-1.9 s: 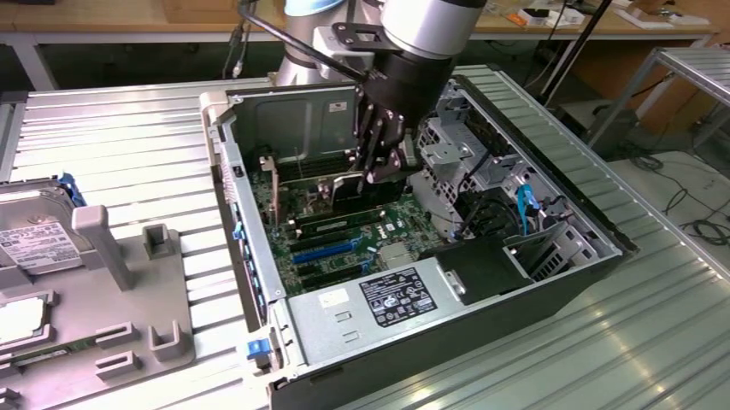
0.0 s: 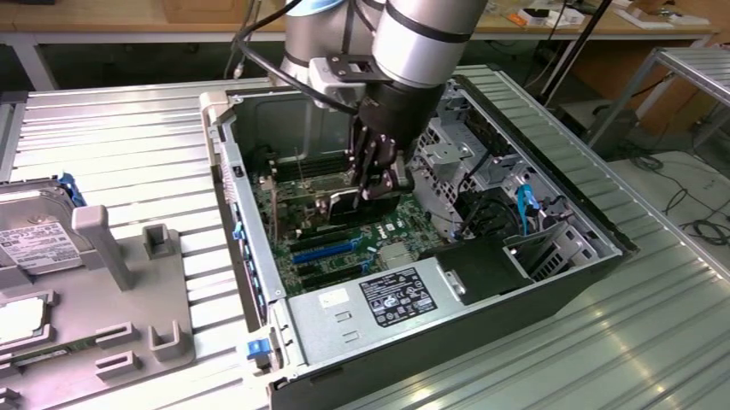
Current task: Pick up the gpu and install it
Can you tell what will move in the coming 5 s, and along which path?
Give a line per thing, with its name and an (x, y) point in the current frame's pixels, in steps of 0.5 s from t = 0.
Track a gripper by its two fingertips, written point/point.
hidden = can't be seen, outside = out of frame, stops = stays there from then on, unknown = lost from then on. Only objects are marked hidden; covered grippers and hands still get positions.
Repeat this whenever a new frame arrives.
graphics card: (334, 207) (333, 210) (332, 214) (330, 217) (329, 221) (327, 224) (325, 228) stops
gripper: (357, 192)/(361, 203) (356, 197)/(360, 208) (355, 200)/(359, 211) (353, 205)/(357, 215) (350, 209)/(354, 219) (346, 214)/(350, 224) (344, 216)/(348, 226) (343, 217)/(347, 227) stops

